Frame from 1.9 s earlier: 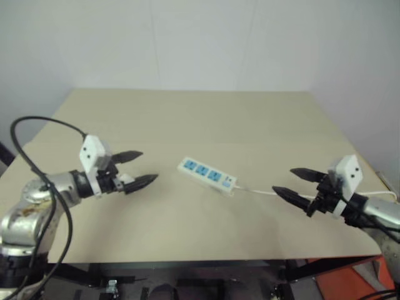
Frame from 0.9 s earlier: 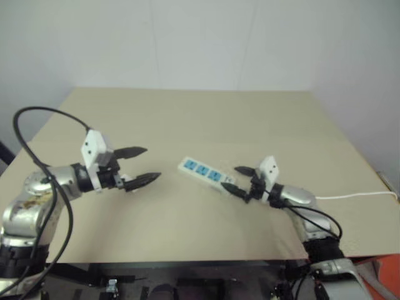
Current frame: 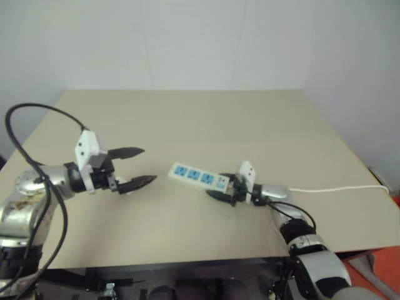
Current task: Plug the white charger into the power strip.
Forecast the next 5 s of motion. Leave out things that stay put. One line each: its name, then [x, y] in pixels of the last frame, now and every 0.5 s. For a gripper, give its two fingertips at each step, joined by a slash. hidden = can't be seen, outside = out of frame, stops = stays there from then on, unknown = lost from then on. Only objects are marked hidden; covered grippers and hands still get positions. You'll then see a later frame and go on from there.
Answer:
white power strip with blue sockets: [199, 178] [194, 174] [192, 189] [190, 204] [189, 209] stops
white charger: [123, 185] [123, 185] [125, 184] [127, 183] hidden hidden [128, 182] [128, 182] [128, 182] hidden [192, 127]
left gripper: [145, 150]/[157, 176] [146, 121]/[149, 150] [145, 141]/[136, 166] [144, 162]/[122, 181] [141, 175]/[117, 193] [142, 175]/[121, 192] [141, 175]/[123, 192] [139, 176]/[124, 191] [134, 178]/[125, 189] [142, 176]/[136, 186] [189, 134]/[187, 145]
right gripper: [217, 174]/[205, 191] [215, 170]/[204, 189] [212, 182]/[204, 203] [210, 194]/[204, 218] [209, 199]/[204, 223] stops

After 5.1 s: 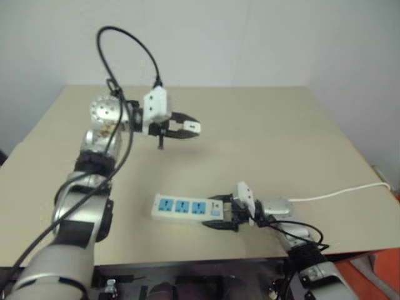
white charger: [192, 127] [193, 158] [197, 179] [199, 197] [198, 201] [196, 202] [194, 204] [194, 205] [194, 206] [201, 206] [201, 205]
left gripper: [201, 123]/[199, 134] [202, 154]/[202, 165] [206, 174]/[205, 186] [207, 193]/[206, 204] [206, 197]/[206, 208] [204, 197]/[204, 208] [202, 199]/[202, 209] [191, 197]/[191, 216] [182, 147]/[184, 173] [169, 133]/[176, 156] [152, 162]/[156, 185]
right gripper: [207, 198]/[201, 223] [204, 196]/[200, 221] [204, 196]/[200, 221] [204, 196]/[199, 221] [203, 196]/[199, 221] [202, 196]/[198, 221] [202, 197]/[198, 221] [202, 198]/[198, 222] [201, 198]/[198, 222] [219, 197]/[217, 223] [276, 187]/[270, 212]

